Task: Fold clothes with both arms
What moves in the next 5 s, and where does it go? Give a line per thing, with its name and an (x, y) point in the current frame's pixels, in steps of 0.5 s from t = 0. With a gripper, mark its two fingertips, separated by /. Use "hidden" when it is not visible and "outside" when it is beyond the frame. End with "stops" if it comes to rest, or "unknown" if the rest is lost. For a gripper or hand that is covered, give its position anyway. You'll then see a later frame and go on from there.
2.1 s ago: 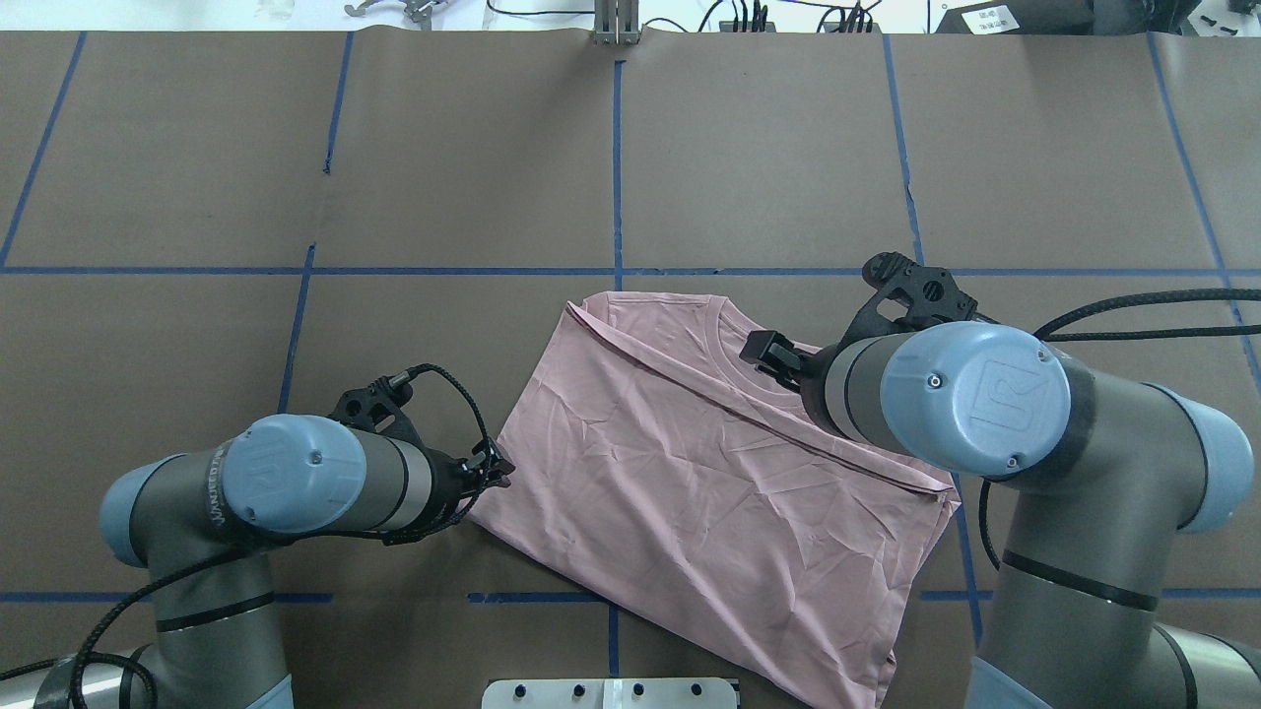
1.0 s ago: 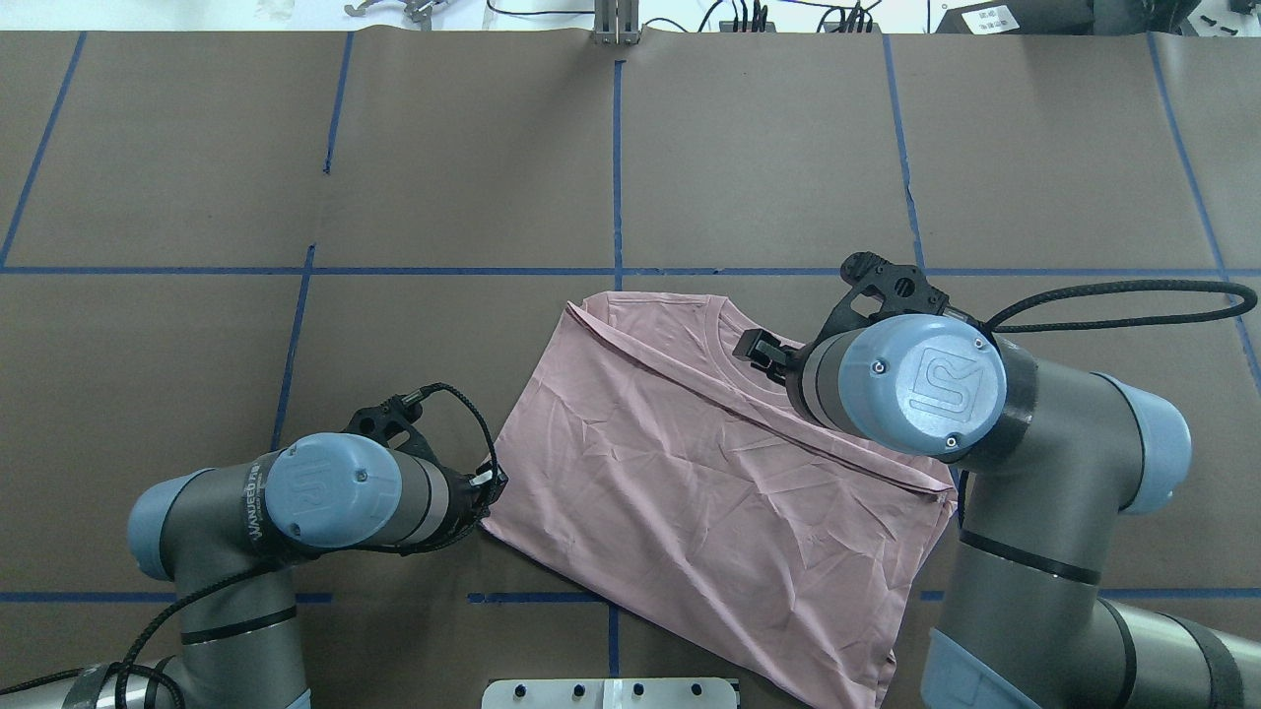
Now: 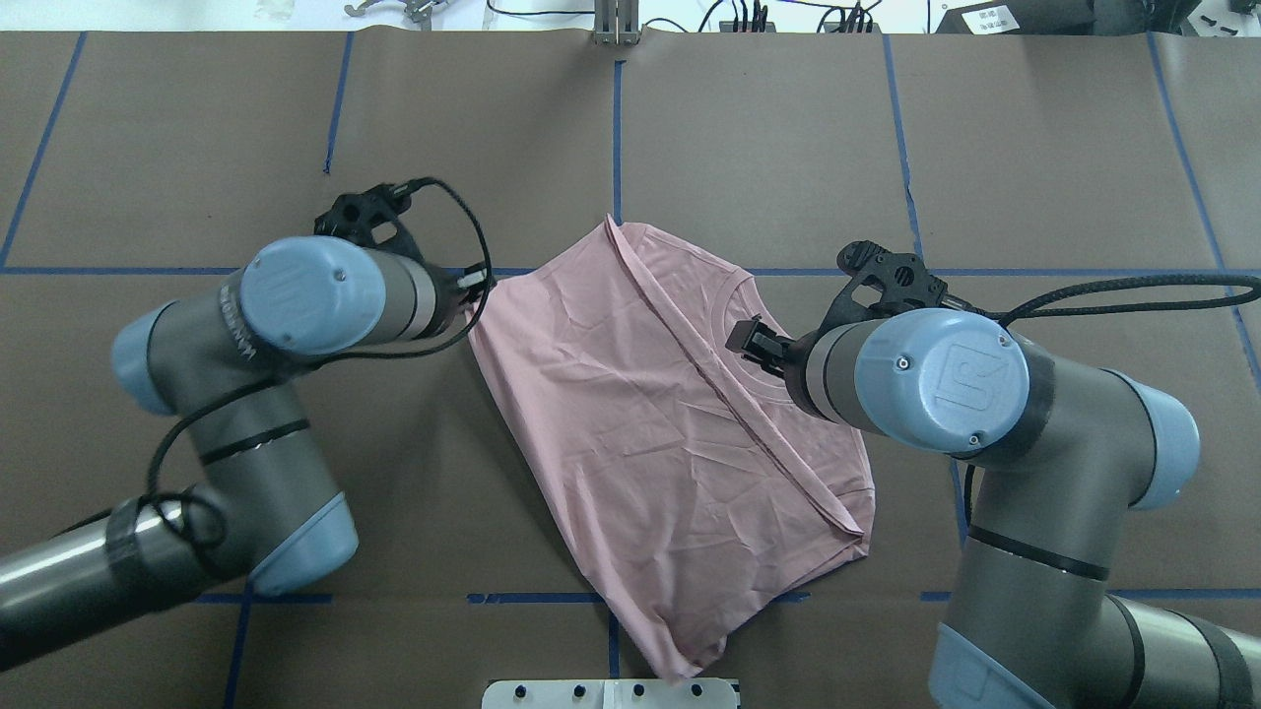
pink t-shirt: (668, 427) (649, 397) (631, 366) (617, 343) stops
robot's left gripper: (466, 310)/(468, 309) (509, 161)/(511, 160) (498, 144)/(524, 131) (466, 145)/(498, 127) (443, 145)/(475, 126) (442, 144)/(474, 126) (442, 145)/(474, 126) (442, 145)/(474, 126) (438, 141)/(471, 122) (422, 146)/(454, 127) (421, 147)/(453, 128)
robot's right gripper: (752, 352)/(827, 391) (744, 354)/(817, 392) (711, 358)/(783, 392) (678, 424)/(752, 446) (663, 478)/(740, 487) (677, 499)/(752, 499) (694, 504)/(768, 500) (761, 498)/(836, 489) (779, 461)/(855, 450) (702, 416)/(776, 408) (706, 416)/(778, 408)

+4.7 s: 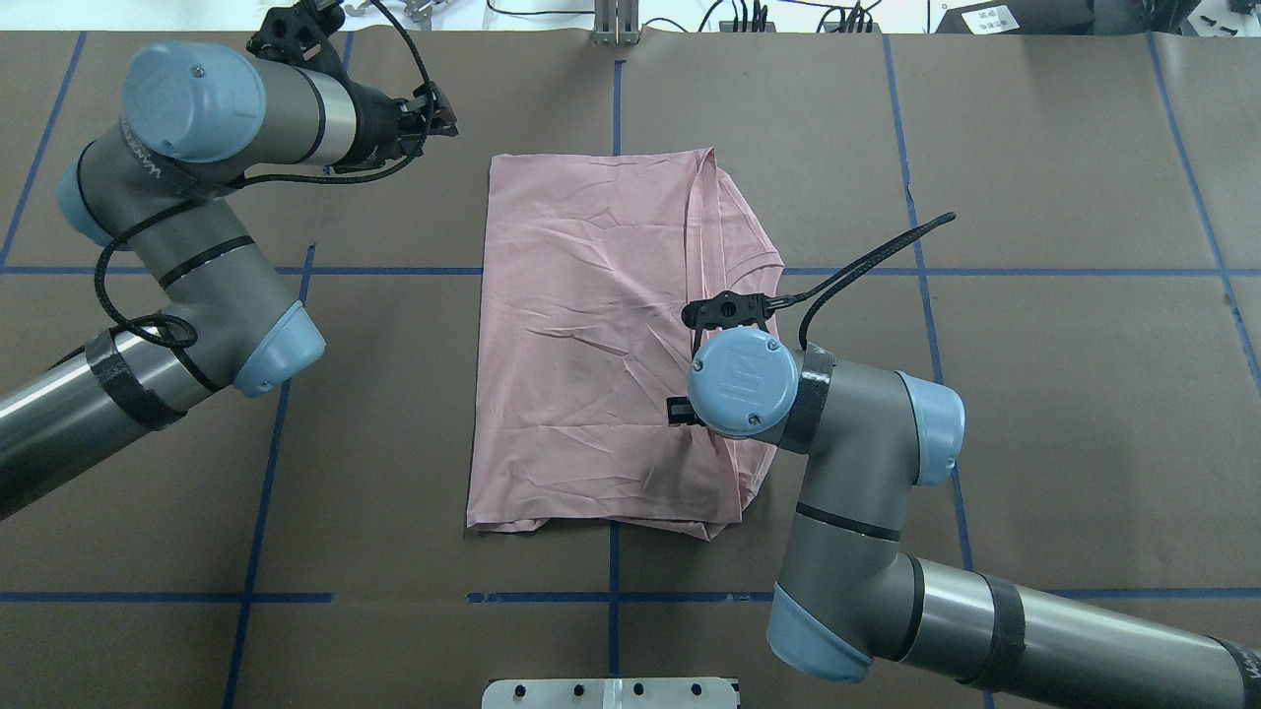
robot's left gripper: (421, 146)/(453, 127) (421, 147)/(453, 128) (421, 145)/(453, 126) (420, 138)/(453, 119) (419, 138)/(452, 119) (420, 139)/(452, 119) (420, 139)/(452, 119) (423, 143)/(455, 122) (462, 289)/(493, 262) (494, 466)/(528, 434) (465, 544)/(502, 509)
robot's right gripper: (700, 415)/(773, 407) (719, 409)/(791, 400) (790, 364)/(863, 351) (716, 375)/(784, 394) (695, 439)/(744, 472) (711, 464)/(759, 499) (724, 476)/(753, 497) (731, 488)/(734, 490) stops

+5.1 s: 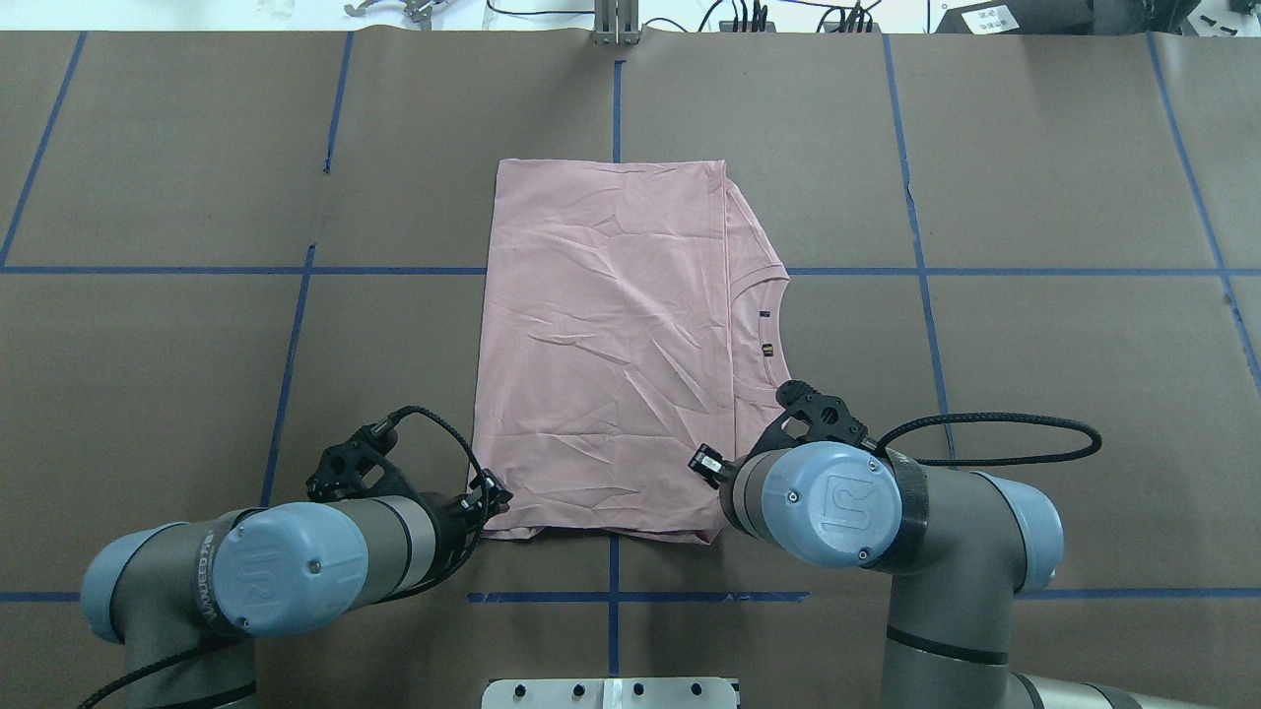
pink t-shirt: (621, 349) (621, 349) (621, 349) (621, 349) (621, 349) (626, 359) (630, 352) (628, 314) stops
robot's left gripper: (463, 553)/(500, 519) (460, 550)/(497, 517) (457, 535)/(493, 501) (460, 537)/(496, 504) (486, 519)/(491, 515) (504, 504)/(506, 502) (496, 430)/(498, 428) (491, 279)/(493, 277) (491, 253)/(493, 251) (466, 178)/(497, 165) (450, 153)/(510, 124)
robot's right gripper: (730, 489)/(732, 491) (730, 488)/(733, 490) (730, 488)/(733, 490) (731, 486)/(734, 488) (733, 483)/(735, 485) (732, 477)/(735, 479) (752, 412)/(755, 415) (714, 272)/(717, 274) (707, 243)/(709, 245) (695, 174)/(716, 188) (695, 110)/(752, 145)

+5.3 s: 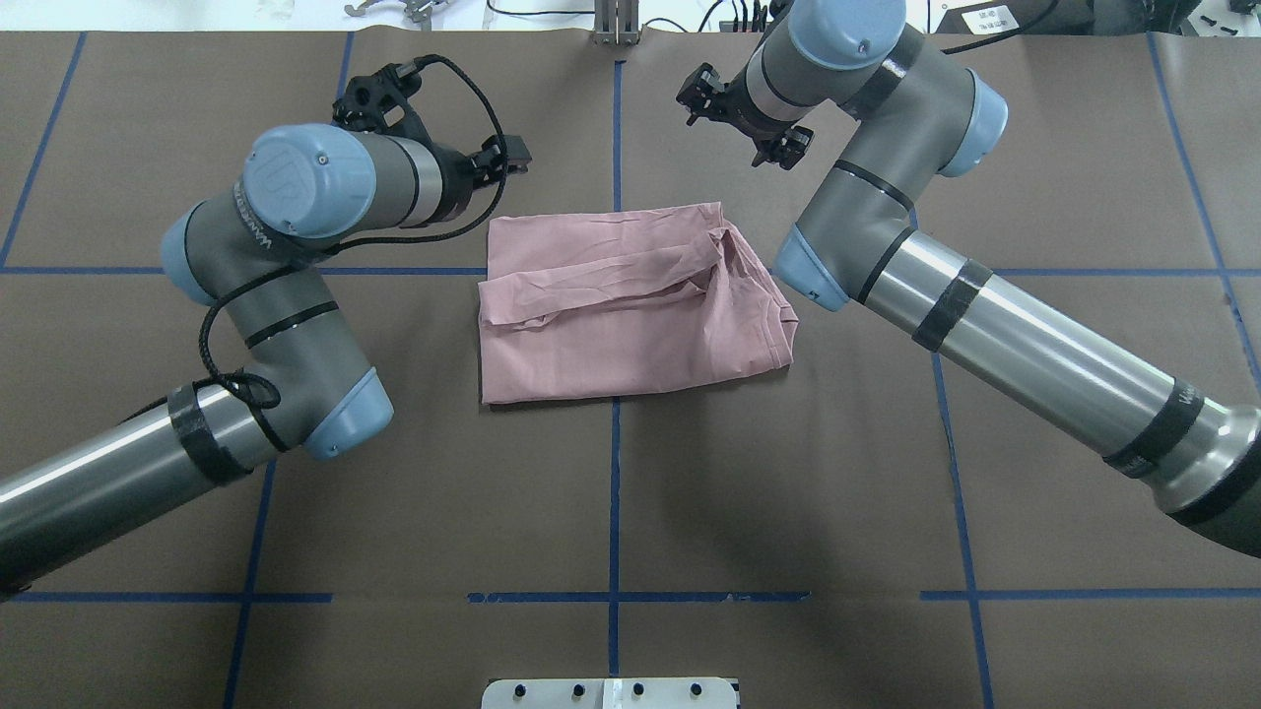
robot's left gripper: (464, 208)/(524, 173) (519, 347)/(536, 341) (517, 319)/(518, 319) (518, 312)/(518, 312) (520, 326)/(520, 326) (519, 342)/(519, 341) (508, 328)/(509, 328) (506, 296)/(506, 296) (505, 261)/(506, 260) (393, 171)/(393, 171) (181, 97)/(182, 97)
robot's right gripper: (695, 121)/(755, 159) (712, 139)/(771, 175) (712, 150)/(772, 186) (709, 155)/(768, 191) (705, 161)/(765, 197) (703, 163)/(763, 198) (703, 165)/(763, 200) (702, 166)/(762, 201) (707, 164)/(767, 199) (806, 116)/(867, 150) (1009, 88)/(1073, 114)

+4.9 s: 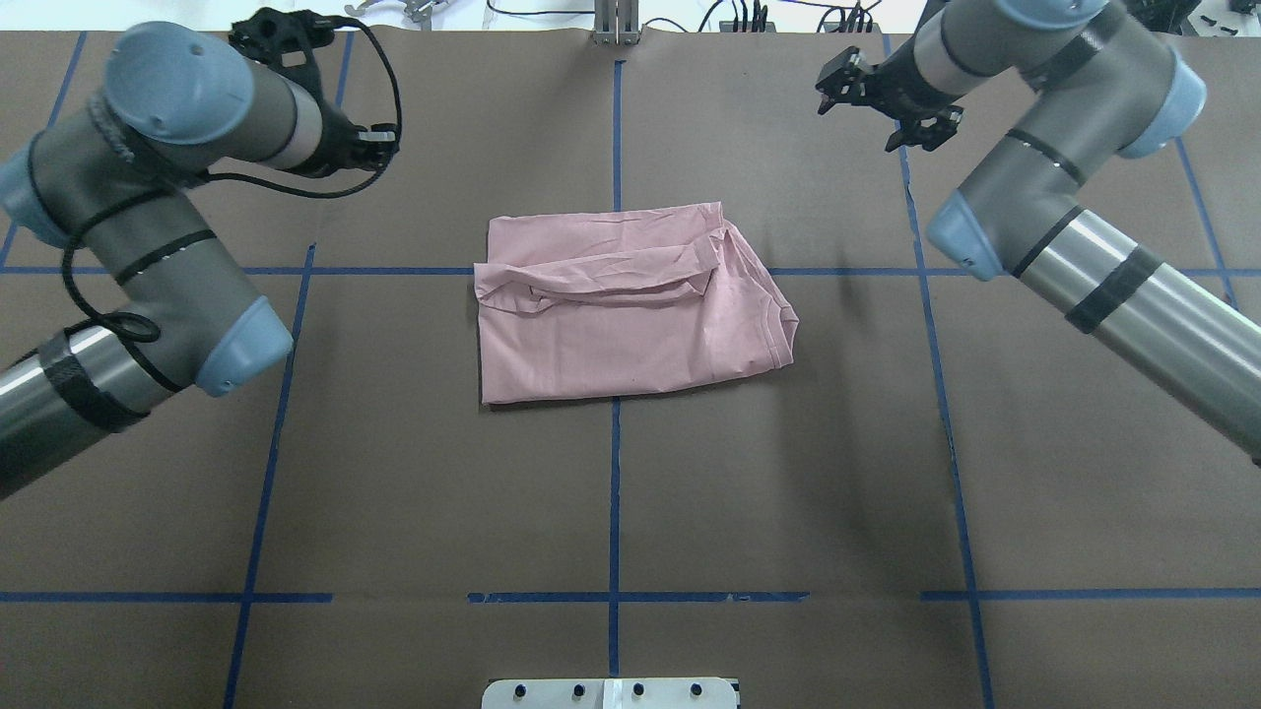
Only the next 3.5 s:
robot's left gripper: (258, 123)/(259, 123) outside outside outside outside outside stops
robot's right gripper: (946, 87)/(1009, 116) (1149, 140)/(1216, 148) outside outside outside stops

